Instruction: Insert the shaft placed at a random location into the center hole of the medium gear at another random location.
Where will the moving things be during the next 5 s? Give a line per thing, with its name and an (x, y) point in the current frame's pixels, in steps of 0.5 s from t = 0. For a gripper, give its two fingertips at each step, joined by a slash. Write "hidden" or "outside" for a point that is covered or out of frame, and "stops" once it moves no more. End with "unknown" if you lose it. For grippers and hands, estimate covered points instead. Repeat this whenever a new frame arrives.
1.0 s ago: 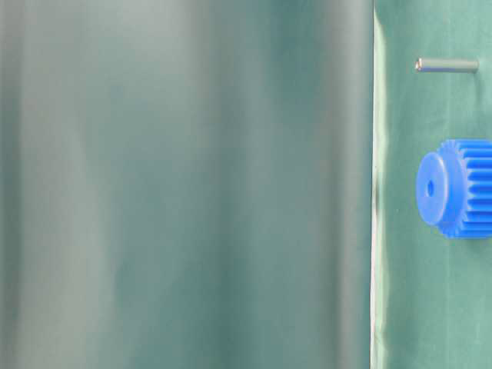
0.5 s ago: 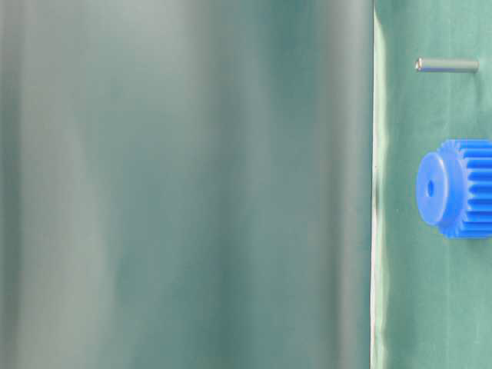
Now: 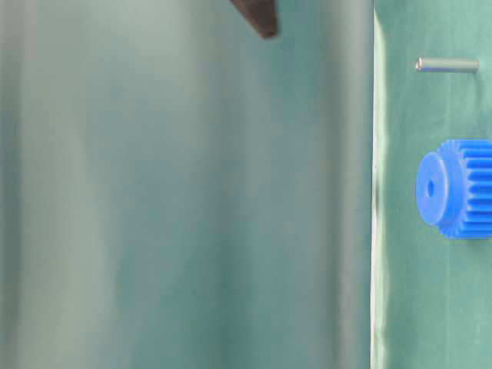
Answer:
silver metal shaft: (447, 65) (447, 65) (446, 65) (445, 65) (437, 67) (361, 67) (365, 98) (373, 178) (374, 198) (400, 195) (396, 192)
black robot gripper: (271, 35)/(267, 33) (383, 63)/(364, 61) (405, 69)/(392, 67) (427, 75)/(419, 73) (415, 78)/(411, 75) (340, 78)/(336, 75) (344, 108)/(341, 106) (353, 189)/(350, 186) (353, 210)/(350, 207) (380, 208)/(377, 205) (375, 206)/(372, 203)

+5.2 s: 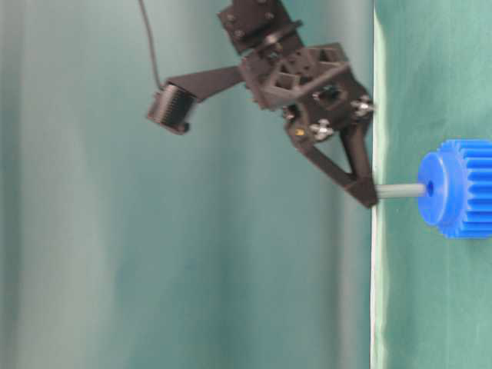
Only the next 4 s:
silver metal shaft: (394, 191) (380, 188) (402, 188) (423, 189) (443, 188) (448, 188) stops
black robot gripper: (373, 204)/(370, 201) (359, 202)/(356, 199) (381, 203)/(378, 200) (403, 203)/(400, 200) (423, 202)/(419, 199) (432, 206)/(419, 195) (430, 199)/(407, 183) (396, 152)/(375, 143) (362, 105)/(344, 102)

